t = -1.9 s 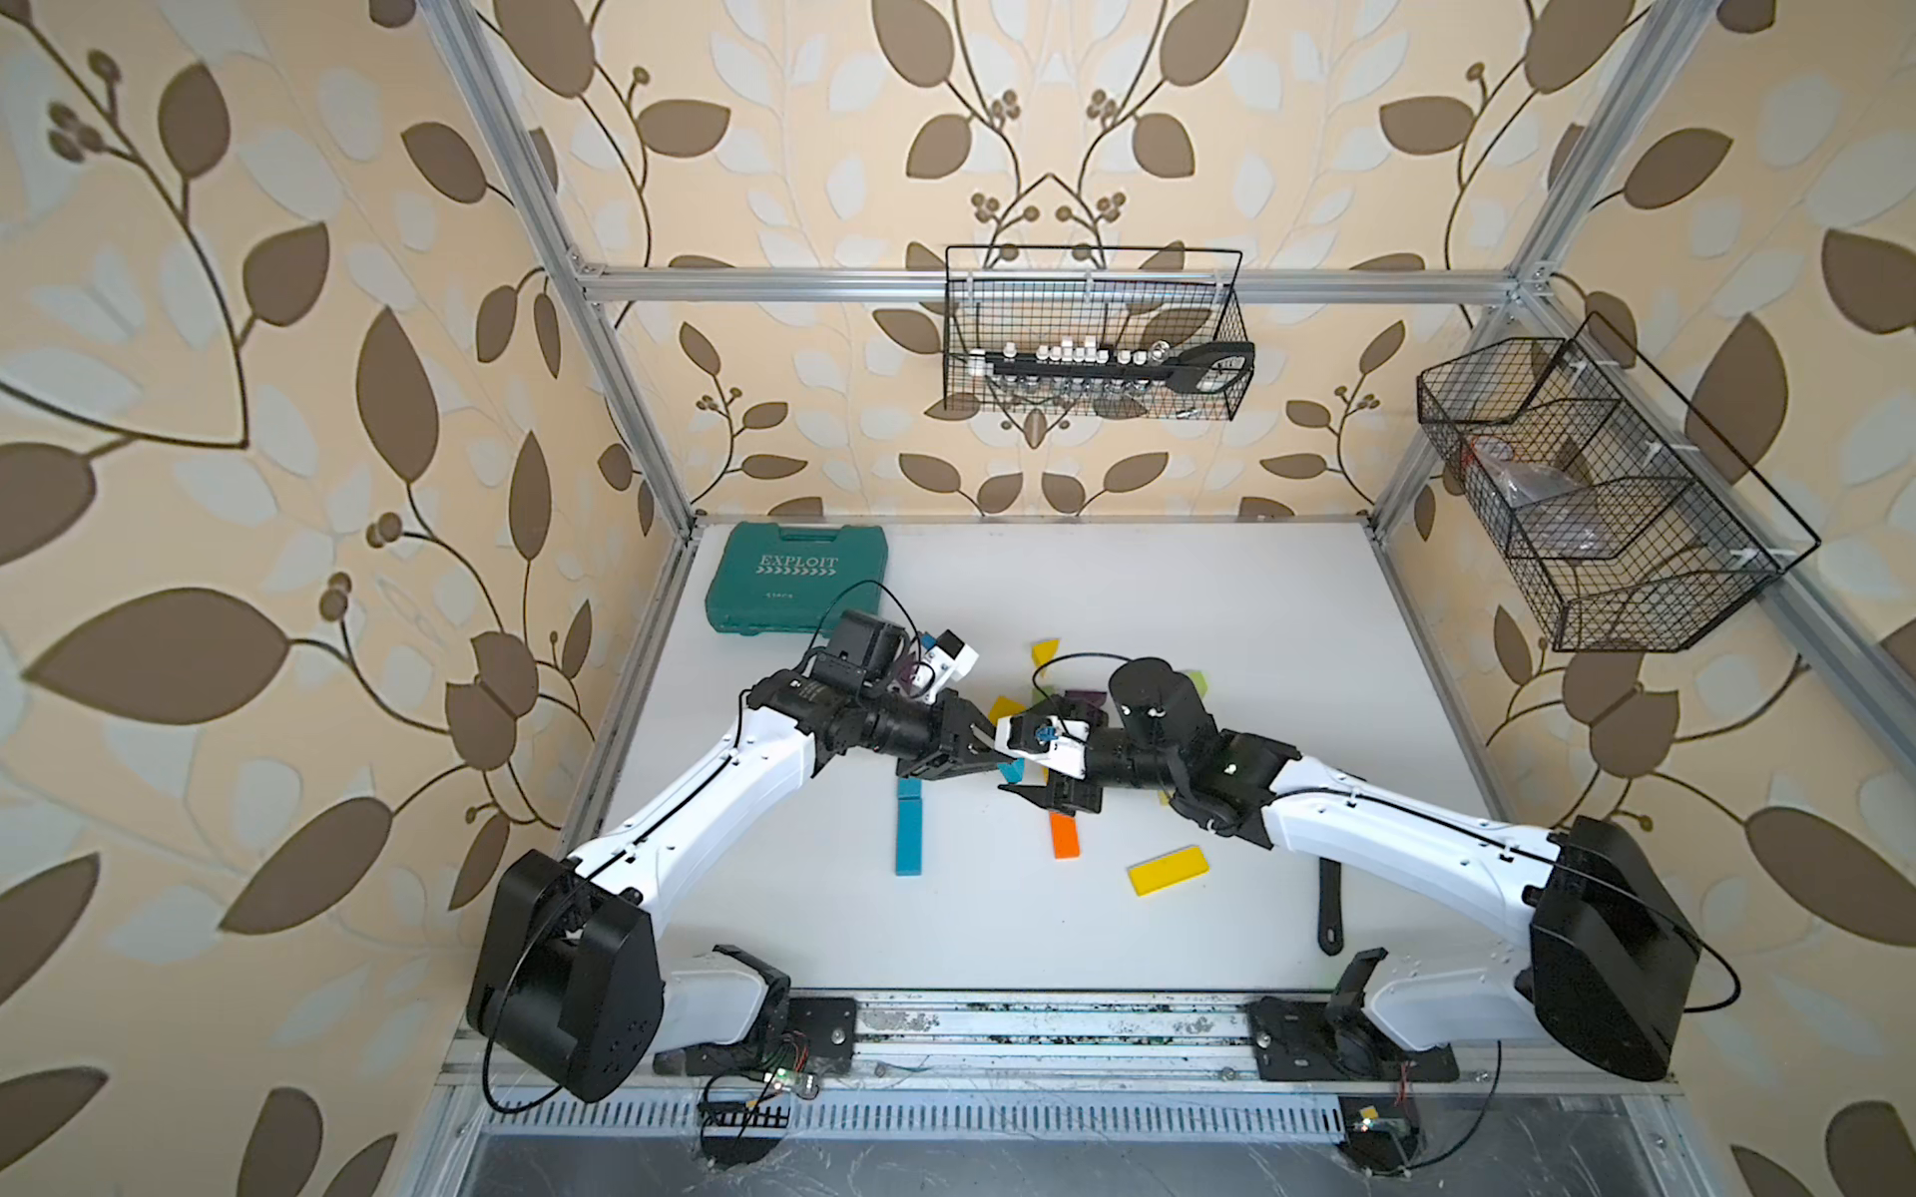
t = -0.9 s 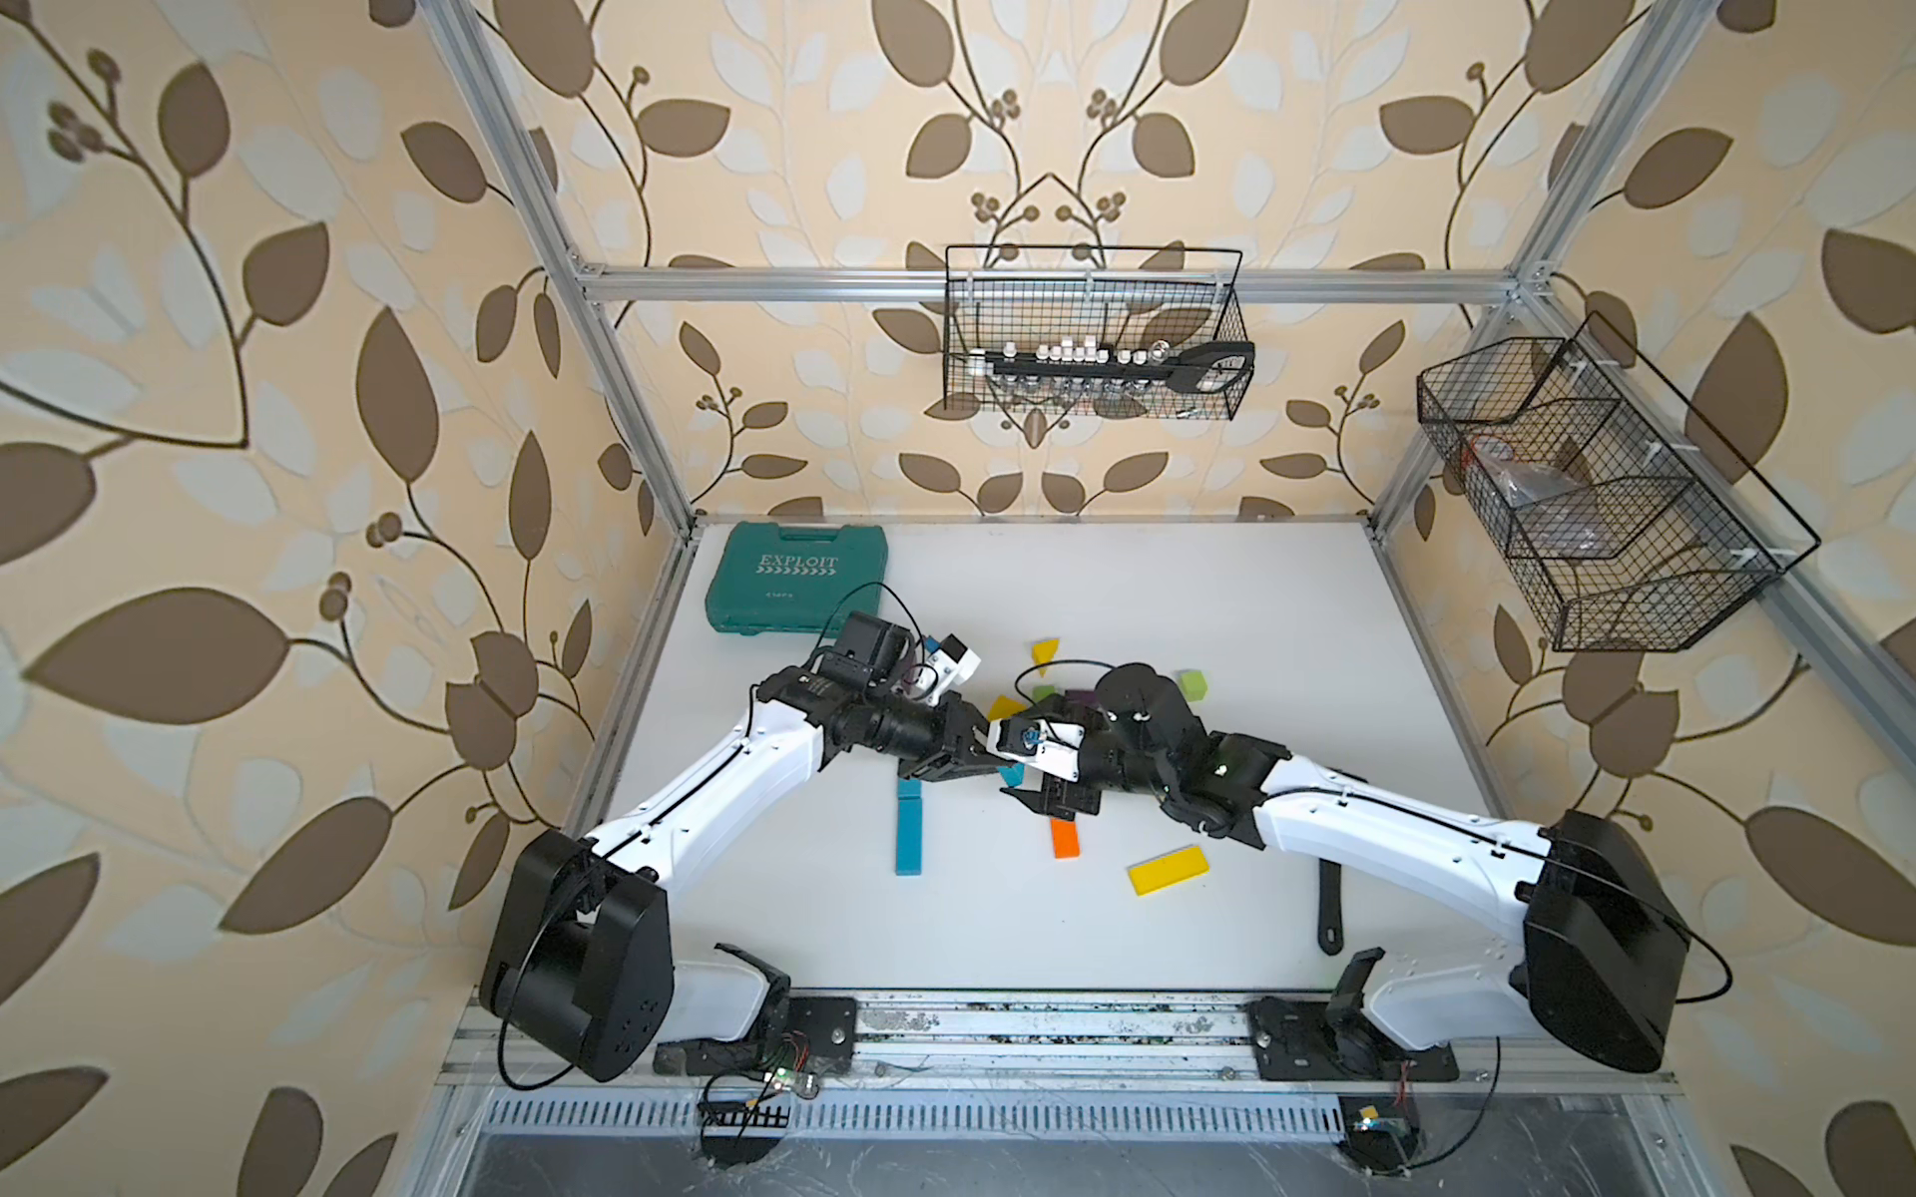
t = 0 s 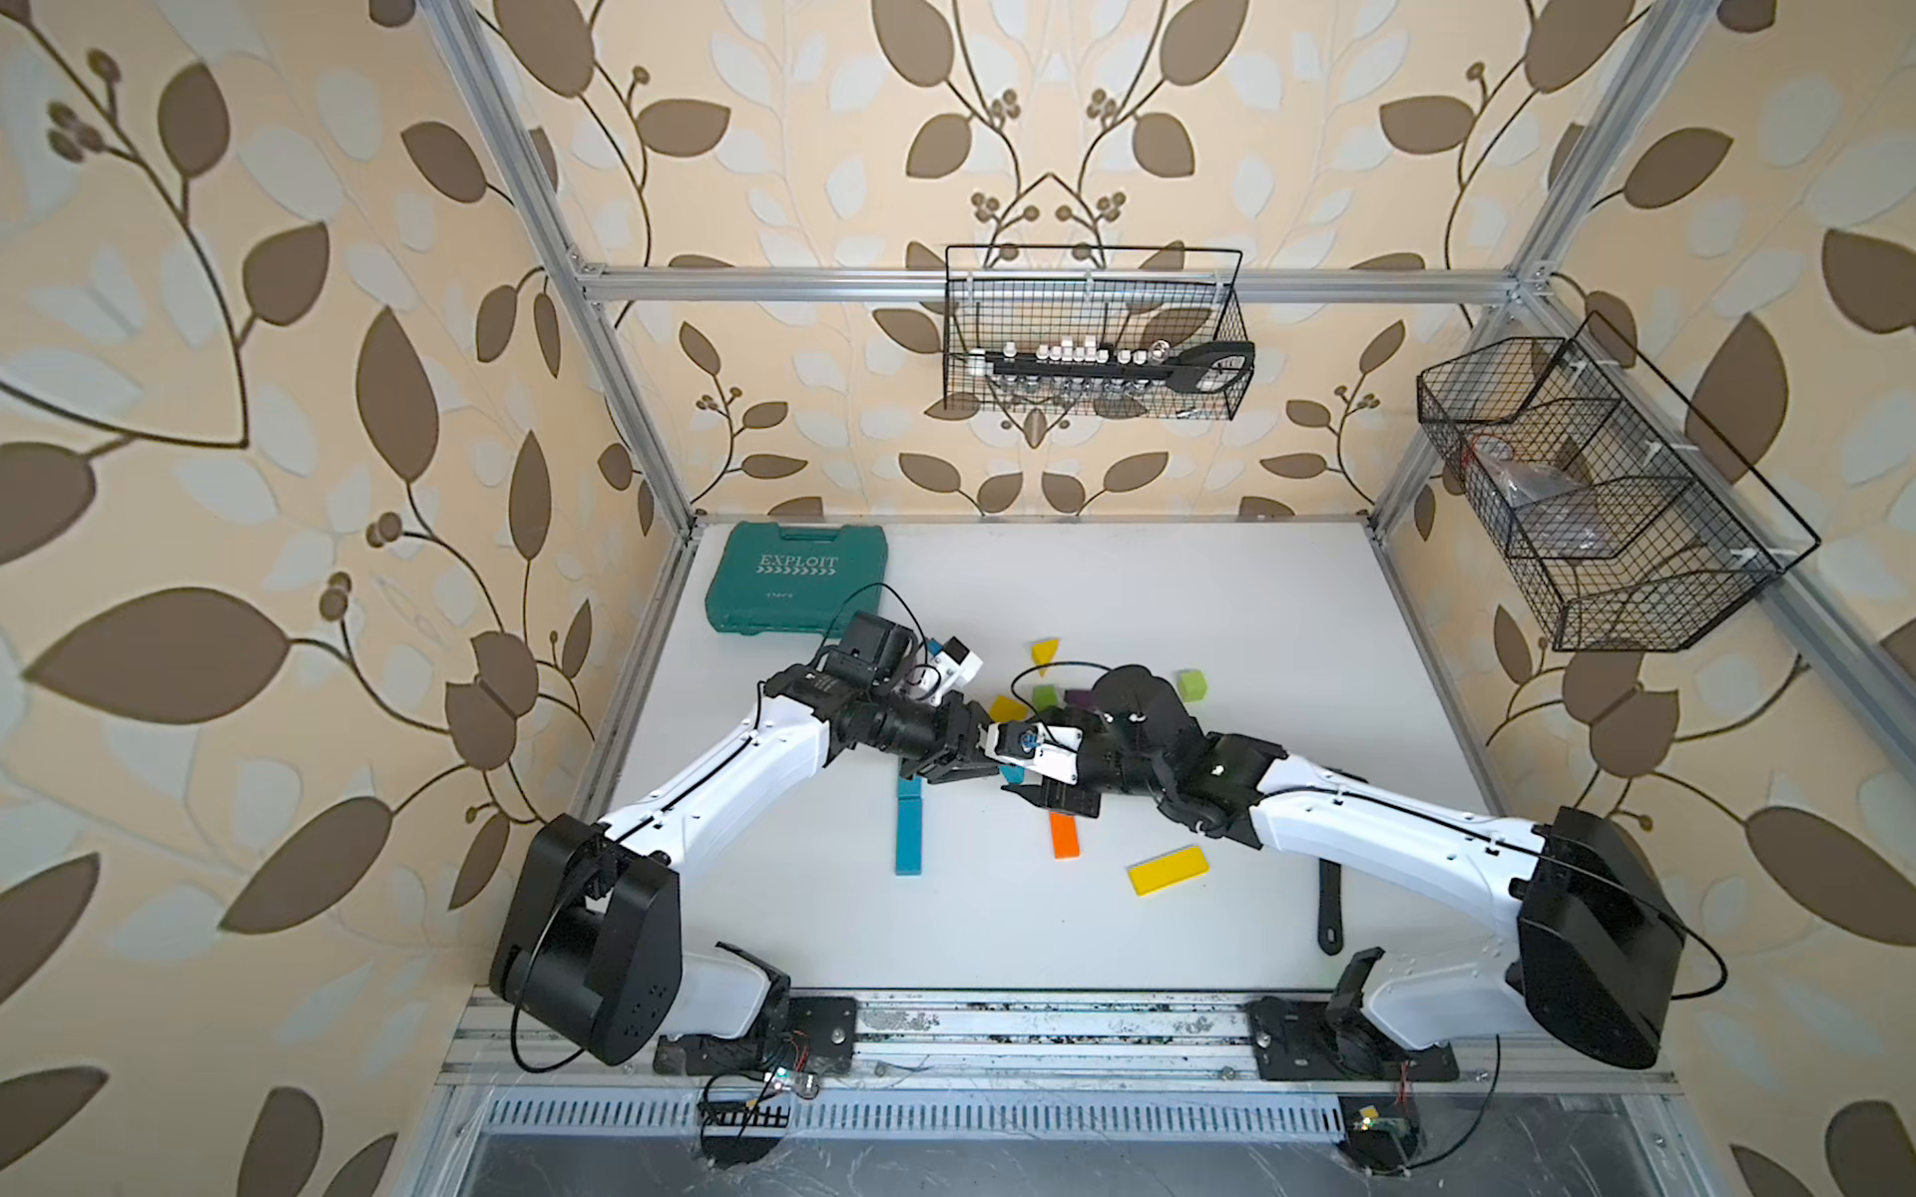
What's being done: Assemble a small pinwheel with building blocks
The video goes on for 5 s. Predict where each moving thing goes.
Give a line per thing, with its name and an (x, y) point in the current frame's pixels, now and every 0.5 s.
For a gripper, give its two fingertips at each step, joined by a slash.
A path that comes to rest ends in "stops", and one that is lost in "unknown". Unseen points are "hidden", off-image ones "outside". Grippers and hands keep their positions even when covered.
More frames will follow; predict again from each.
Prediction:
teal wedge block: (1009, 772) hidden hidden hidden hidden hidden hidden hidden hidden (1230, 679) (1228, 682)
robot's left gripper: (1000, 767)/(1020, 756) (977, 749)/(1001, 732) (949, 743)/(973, 725) stops
robot's right gripper: (1005, 785)/(1013, 735) (1064, 746)/(1081, 706) (1212, 662)/(1252, 654) (1225, 685)/(1266, 684) (1219, 688)/(1258, 688) (1213, 683)/(1261, 683) (1207, 683)/(1253, 685) (1203, 671)/(1250, 675) (1209, 648)/(1246, 652) (1215, 665)/(1241, 668) (1210, 668)/(1238, 673)

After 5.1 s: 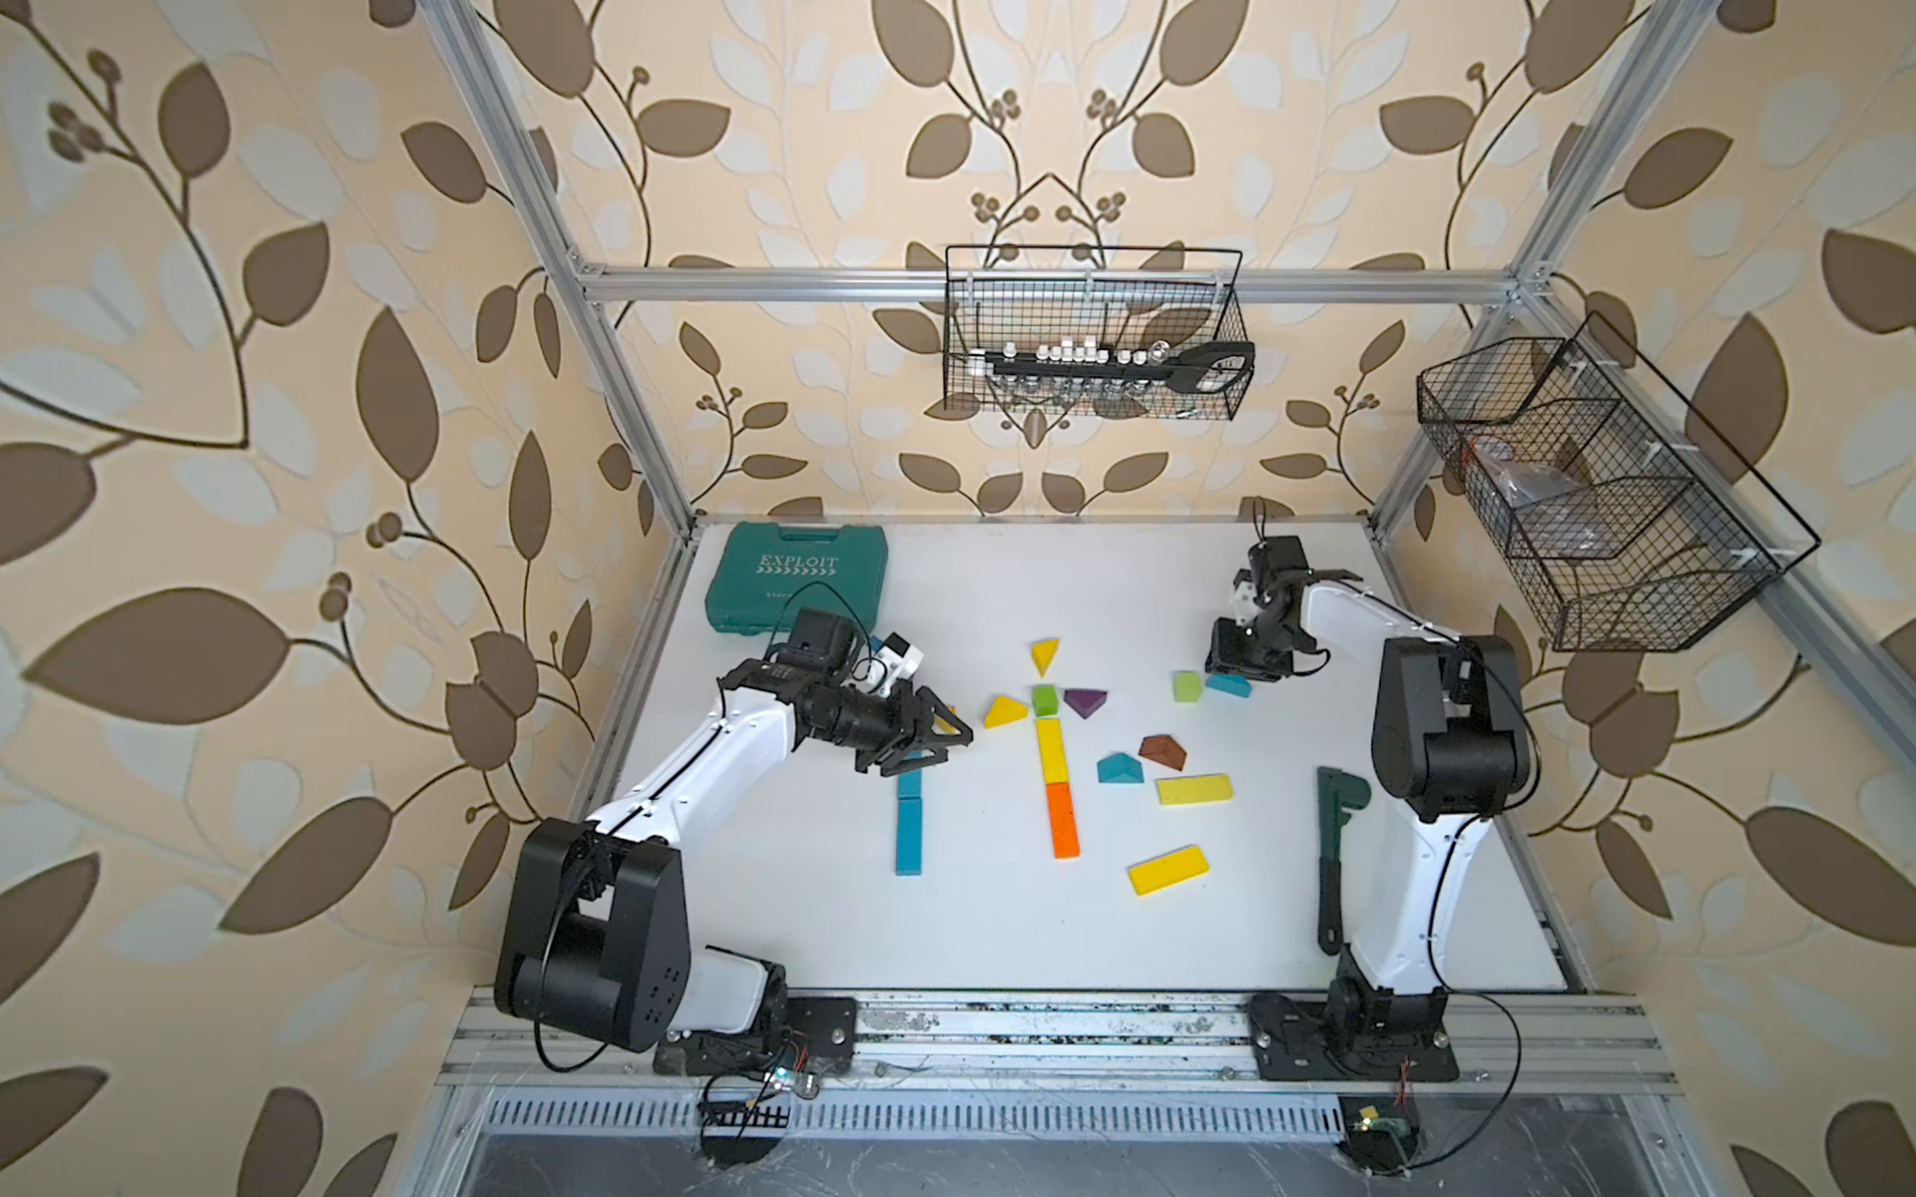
teal wedge block: (1120, 769) (1120, 769) (1120, 769) (1120, 769) (1120, 769) (1120, 768) (1126, 749) (1150, 691) stops
robot's left gripper: (947, 753)/(970, 735) (947, 754)/(970, 736) (940, 758)/(992, 736) (872, 741)/(944, 717) (854, 752)/(929, 732) (851, 753)/(926, 734) (856, 732)/(931, 714) (999, 657)/(1063, 702) (1122, 650)/(1156, 713) (1131, 670)/(1154, 719) (1133, 675)/(1151, 715)
robot's right gripper: (1208, 667)/(1235, 673) (1197, 662)/(1224, 669) (1209, 637)/(1249, 645) (1116, 749)/(1157, 732) (1110, 788)/(1129, 742) (1111, 785)/(1116, 749) (1109, 760)/(1113, 745) (1135, 672)/(1142, 678) stops

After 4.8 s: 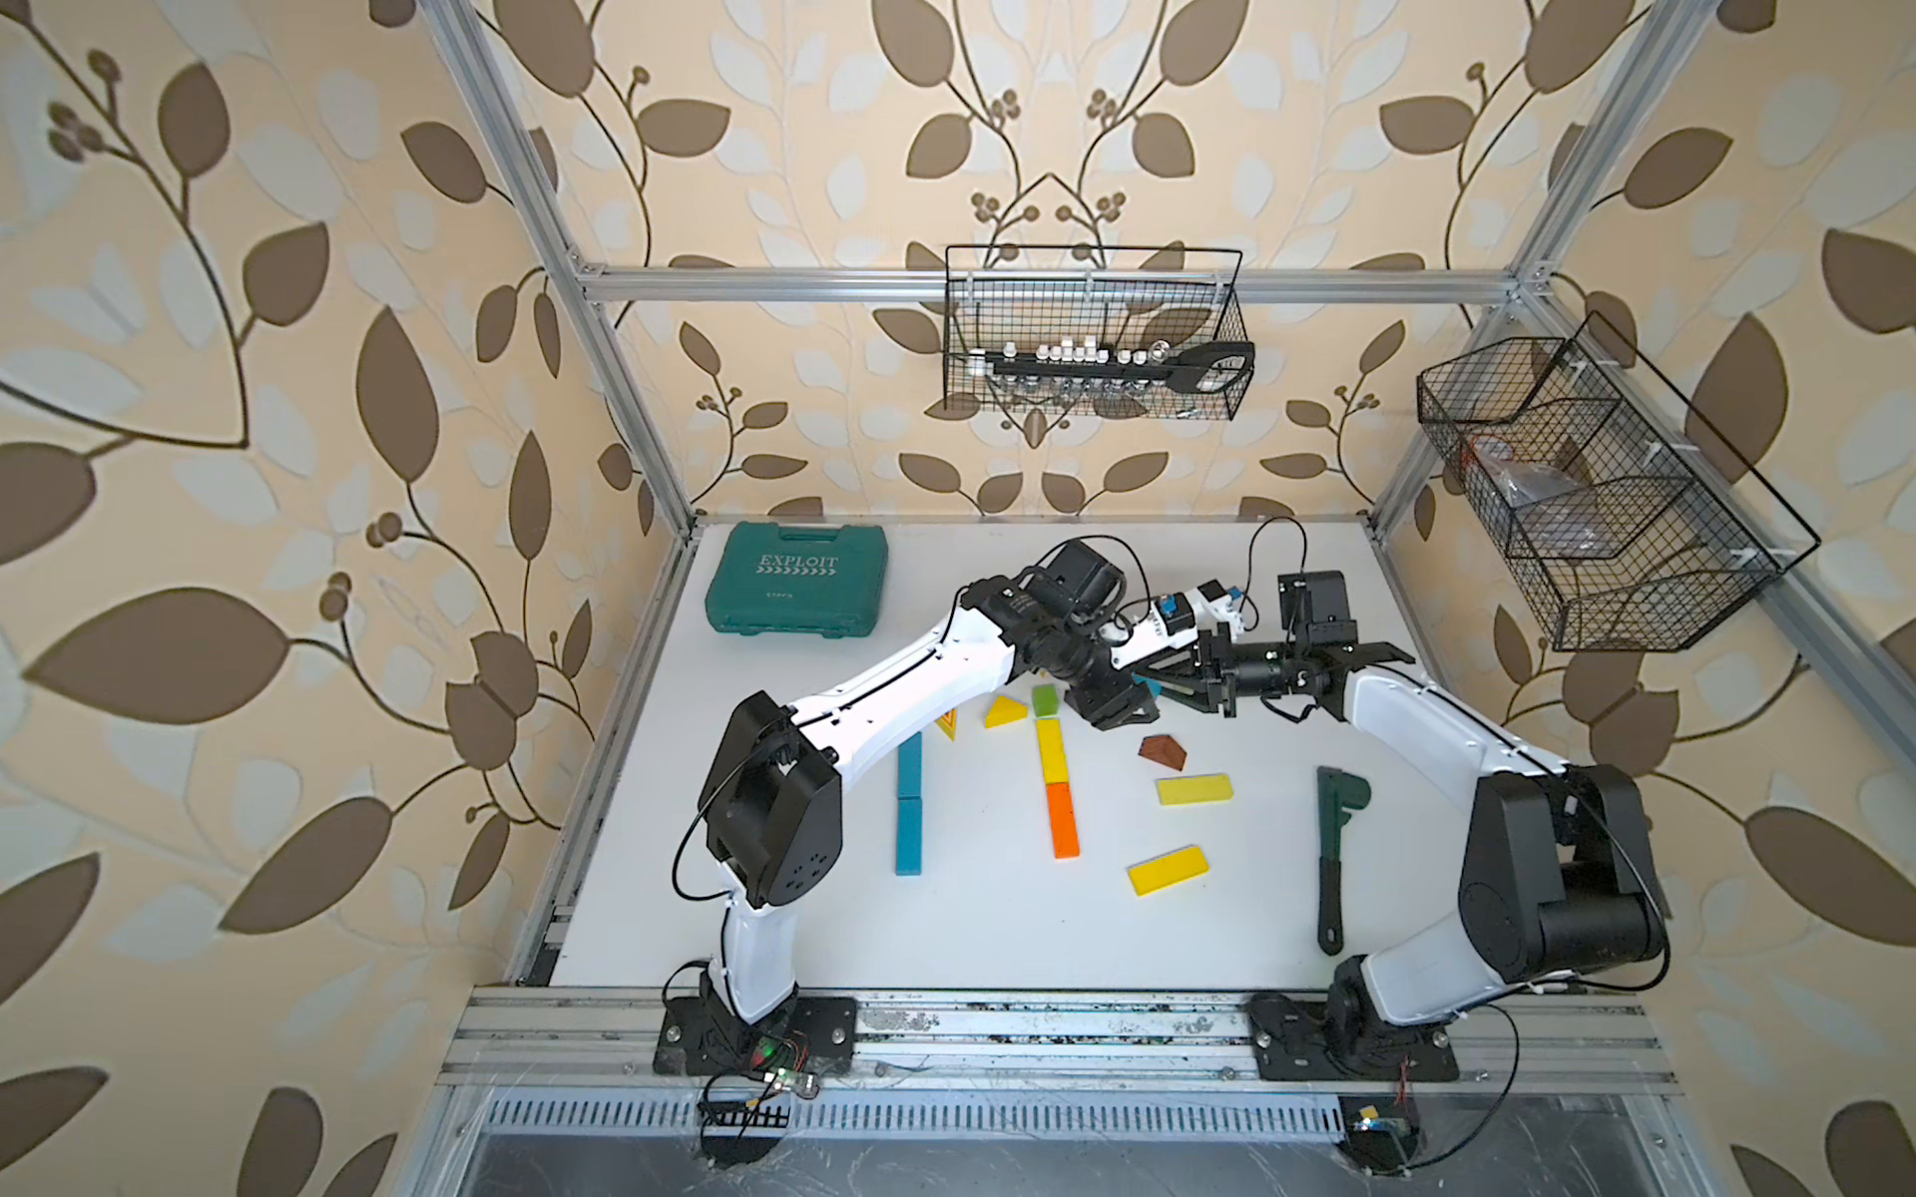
teal wedge block: (1150, 688) (1150, 688) hidden hidden hidden hidden hidden hidden hidden (1135, 802) (1141, 804)
robot's left gripper: (1135, 674)/(1154, 715) (1135, 674)/(1152, 713) (1130, 665)/(1151, 701) (1134, 622)/(1160, 651) (1124, 646)/(1159, 666) (1115, 790)/(1157, 811) (1112, 796)/(1154, 816) (1103, 792)/(1165, 823) (1070, 724)/(1155, 757) (843, 722)/(932, 727) (816, 728)/(904, 737)
robot's right gripper: (1137, 669)/(1140, 680) (1139, 668)/(1142, 682) (1201, 643)/(1208, 668) (1254, 646)/(1276, 667) (1253, 671)/(1275, 690) (1248, 689)/(1275, 709) (1251, 700)/(1283, 722) (1246, 687)/(1296, 721) (1186, 721)/(1229, 739) (1123, 819)/(1172, 810) (1116, 802)/(1152, 788)

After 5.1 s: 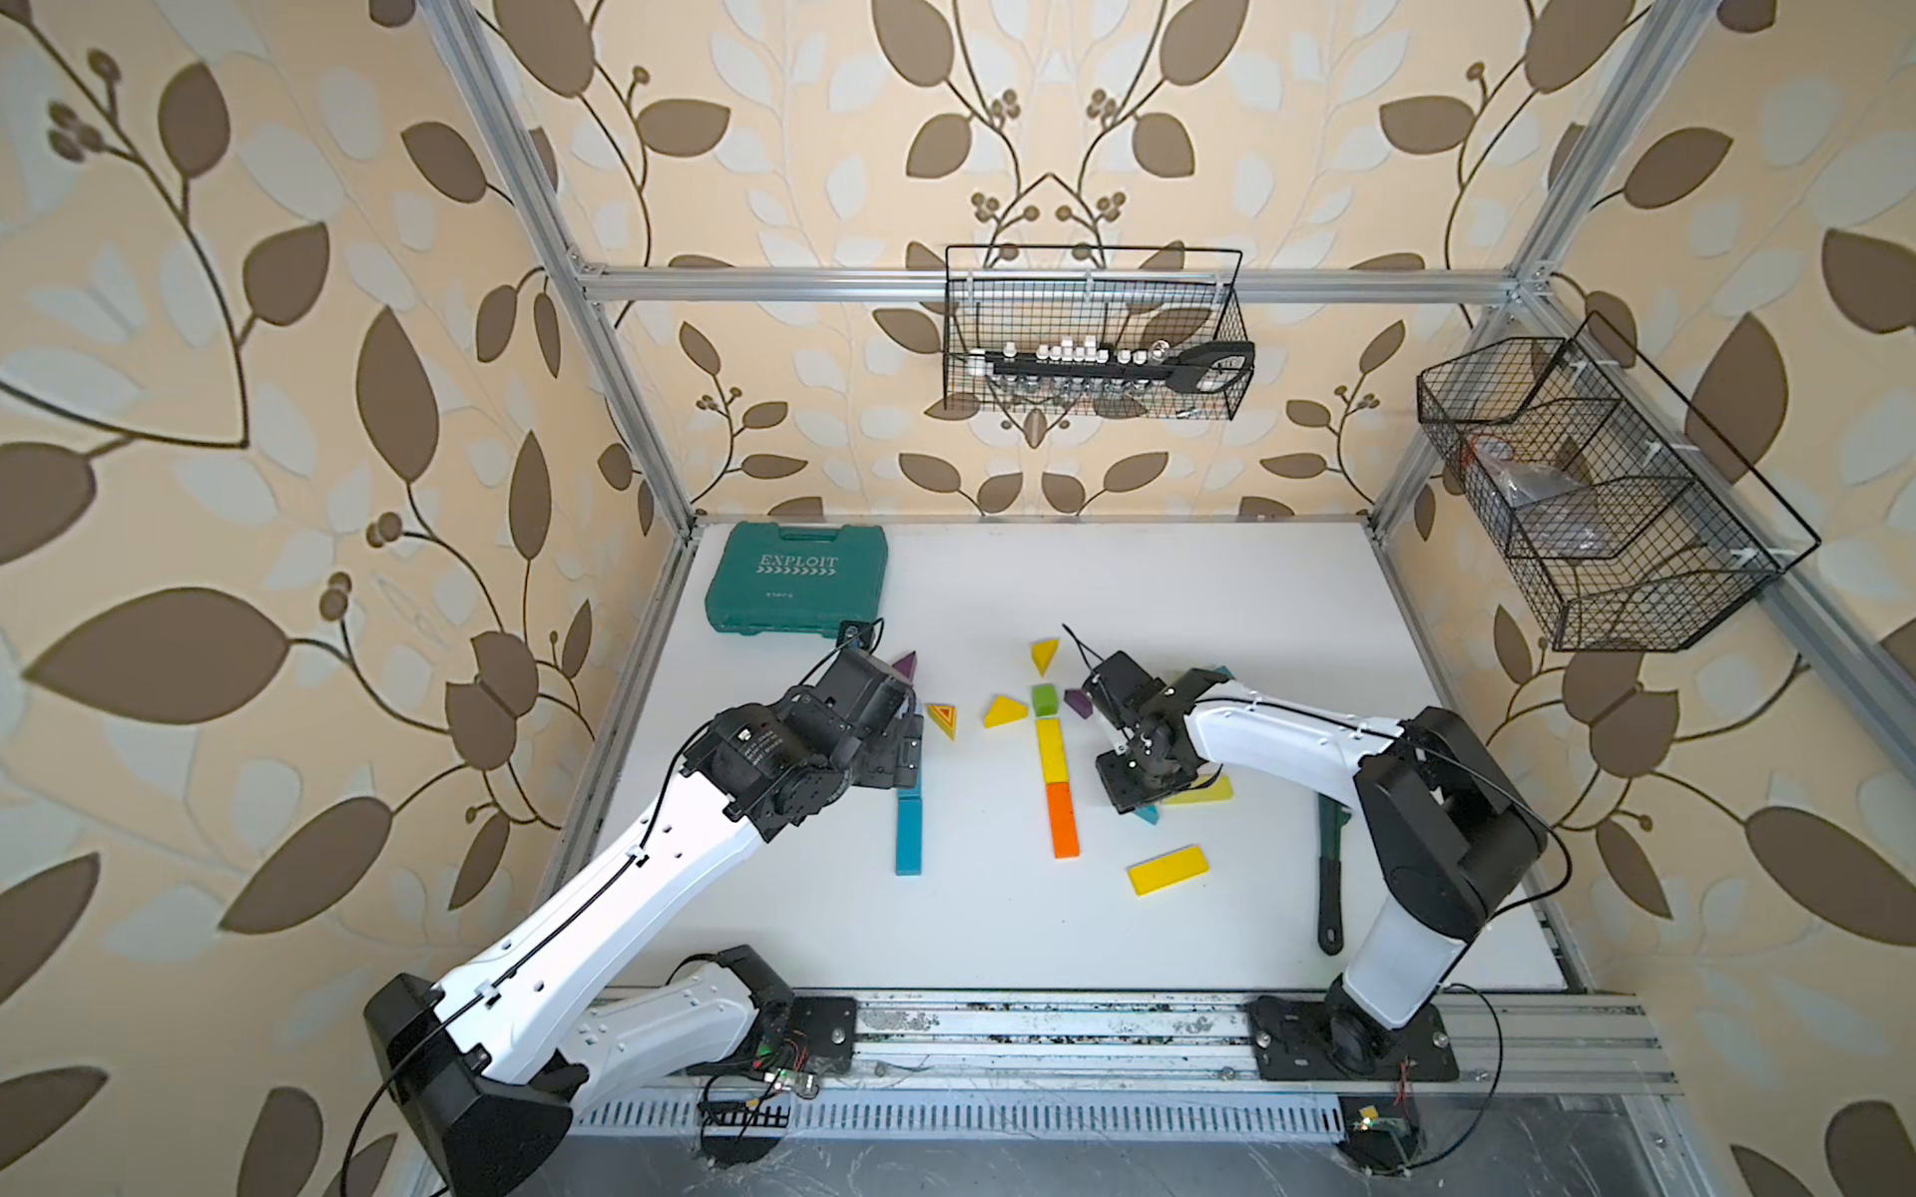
teal wedge block: (1144, 805) (1144, 811) (1168, 739) (1182, 674) (1184, 646) (1183, 649) (1183, 649) hidden hidden hidden hidden
robot's right gripper: (1114, 801)/(1147, 789) (1119, 802)/(1146, 794) (1133, 762)/(1160, 757) (1168, 640)/(1194, 642) (1170, 636)/(1195, 639) (1168, 638)/(1200, 644) (1181, 632)/(1221, 638) (1140, 756)/(1180, 752) (1126, 753)/(1167, 744) (1111, 753)/(1154, 741) (1117, 767)/(1150, 760)

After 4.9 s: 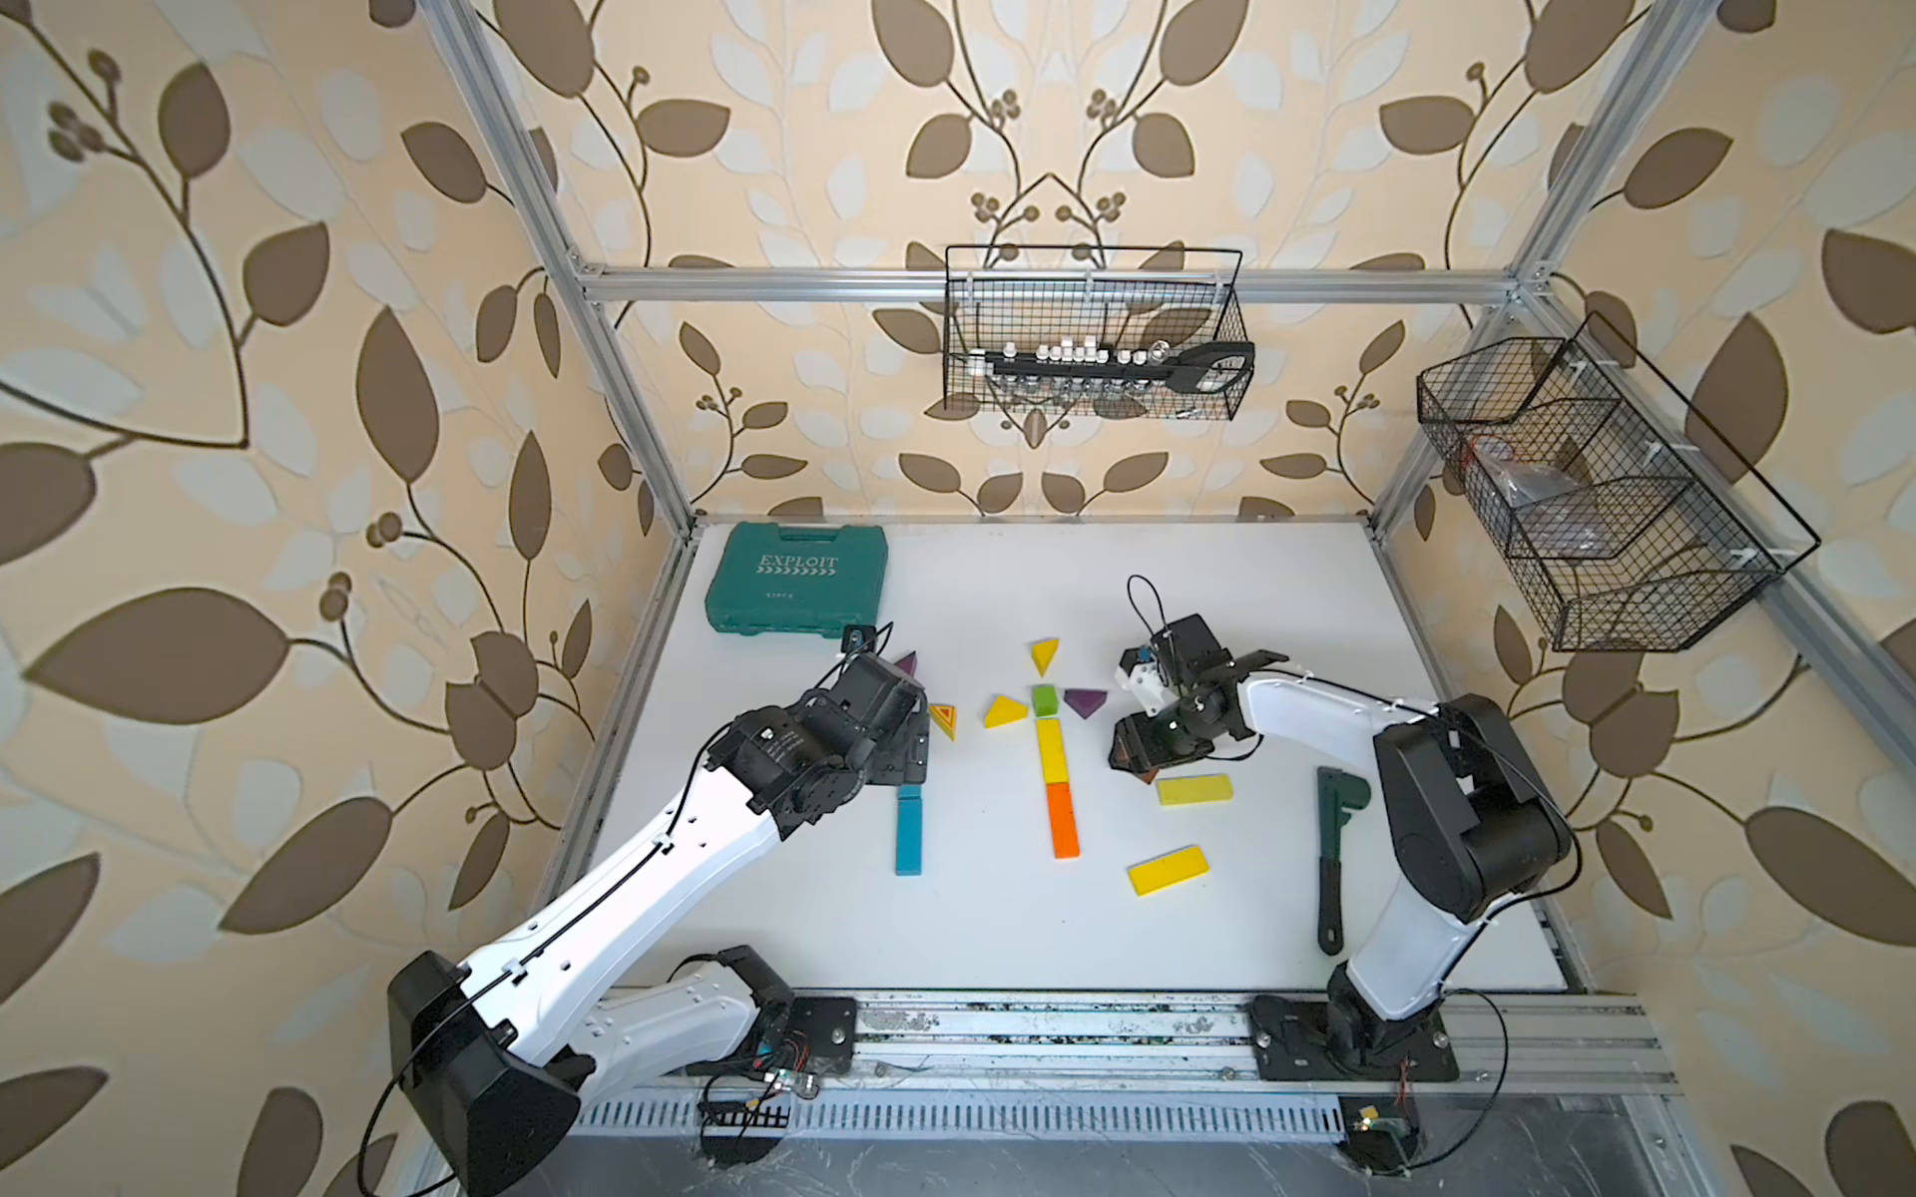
brown wedge block: (1144, 763) (1138, 769) (1143, 717) (1141, 718) hidden hidden hidden hidden hidden hidden hidden
robot's left gripper: (823, 731)/(910, 736) (855, 732)/(939, 738) (1010, 697)/(1073, 747) (1114, 700)/(1147, 770) (1126, 700)/(1148, 755) (1129, 710)/(1144, 750) (1131, 717)/(1144, 751) (1102, 722)/(1123, 748) (1153, 779)/(1181, 798) (1131, 790)/(1167, 812) (1131, 787)/(1165, 809)
robot's right gripper: (1112, 763)/(1147, 756) (1124, 772)/(1143, 768) (1141, 719)/(1154, 723) (1132, 713)/(1135, 720) (1128, 717)/(1130, 726) (1125, 722)/(1127, 730) (1125, 722)/(1127, 733) (1170, 694)/(1182, 722) (1231, 702)/(1261, 732) (1242, 715)/(1277, 745) (1244, 720)/(1281, 750)

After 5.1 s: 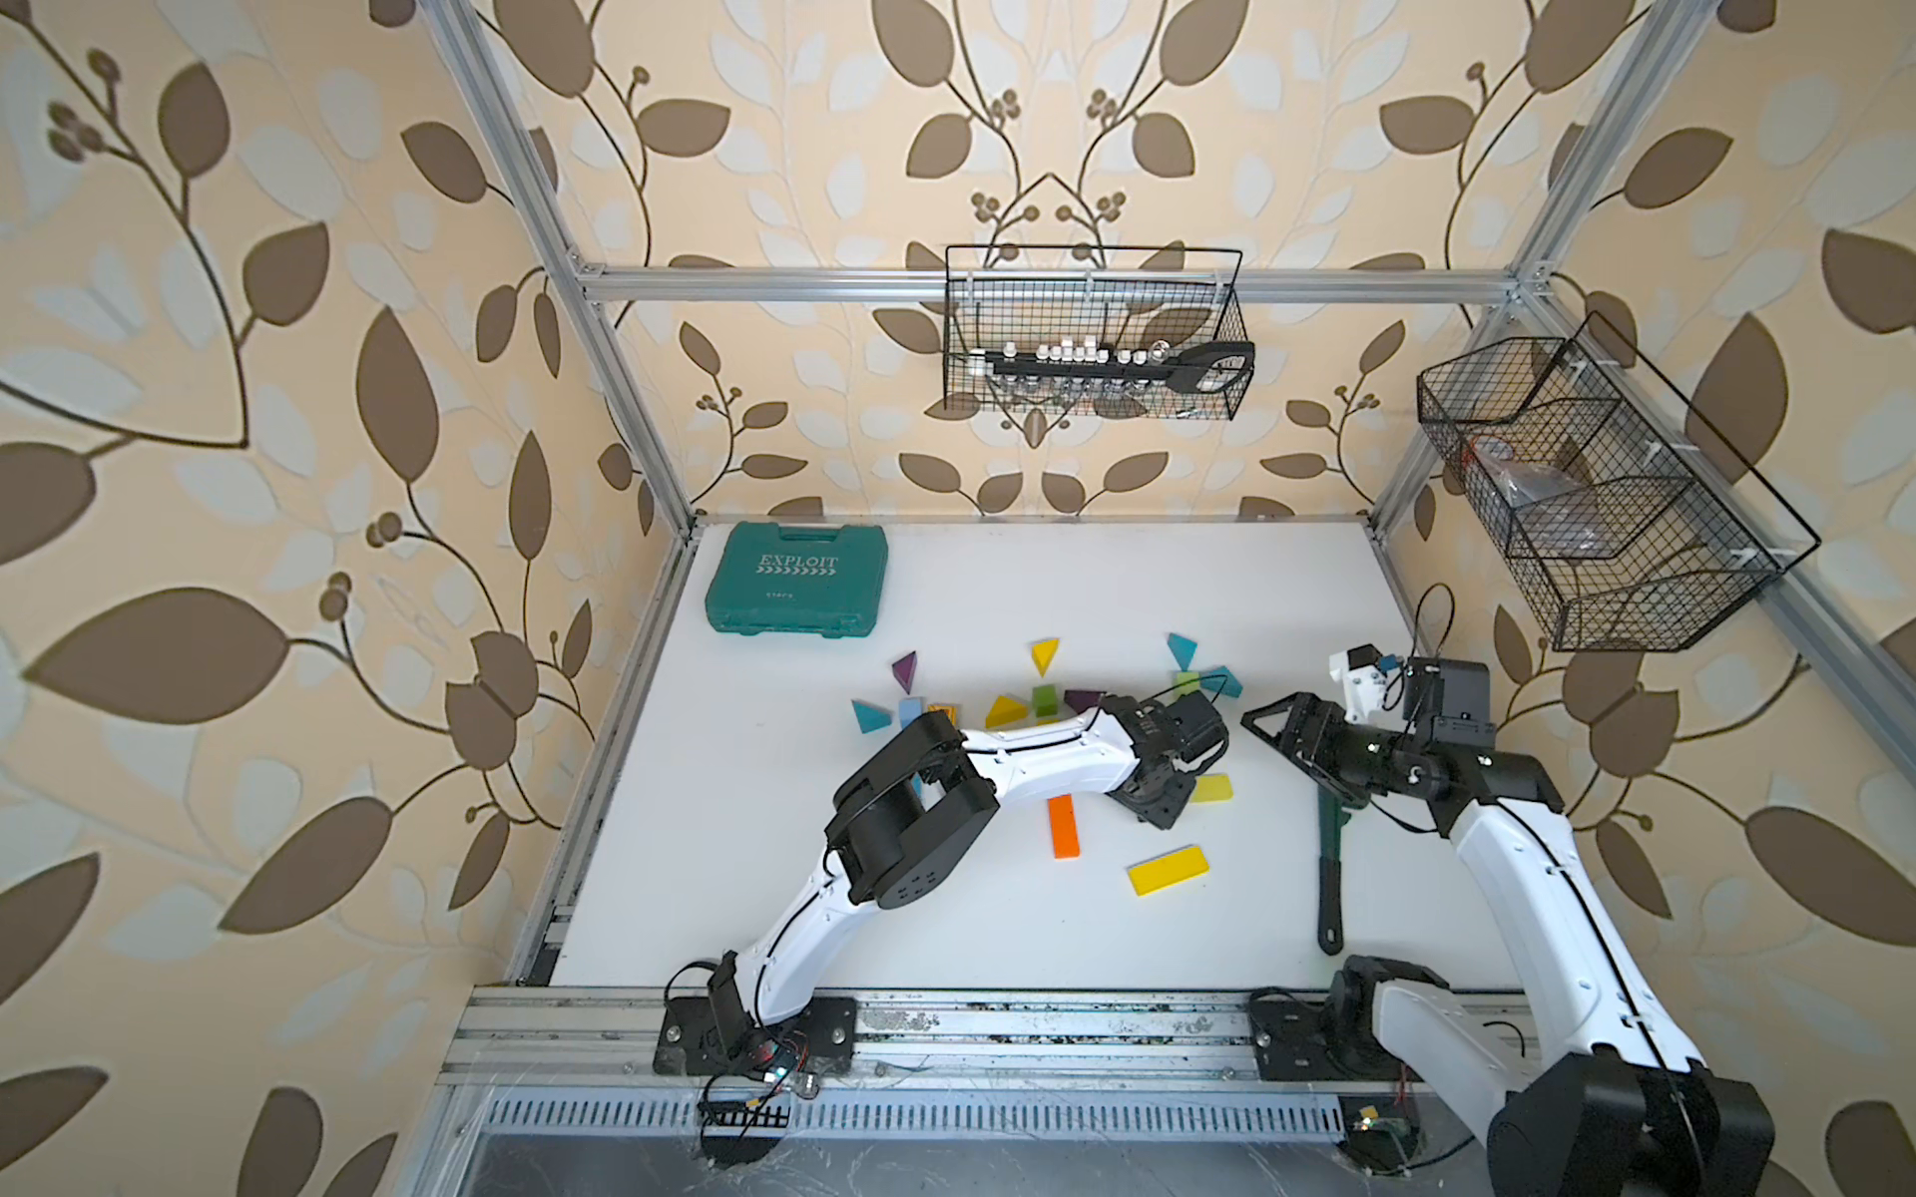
robot's left gripper: (1135, 789)/(1164, 806) (1129, 785)/(1152, 799) (1115, 696)/(1136, 694) (1140, 705)/(1157, 700) (1137, 704)/(1152, 697) (1136, 704)/(1151, 697) (1055, 671)/(1098, 649) (931, 662)/(995, 653) (918, 680)/(985, 675) (912, 679)/(981, 677) (882, 689)/(957, 689)
robot's right gripper: (1244, 720)/(1281, 750) (1237, 746)/(1270, 774) (1172, 769)/(1201, 777) (1128, 735)/(1155, 710) (1121, 718)/(1141, 697) (1120, 716)/(1133, 702) (1134, 719)/(1149, 708) (1145, 729)/(1162, 721) (1135, 718)/(1151, 711) (1138, 731)/(1163, 718) (1101, 730)/(1139, 722)

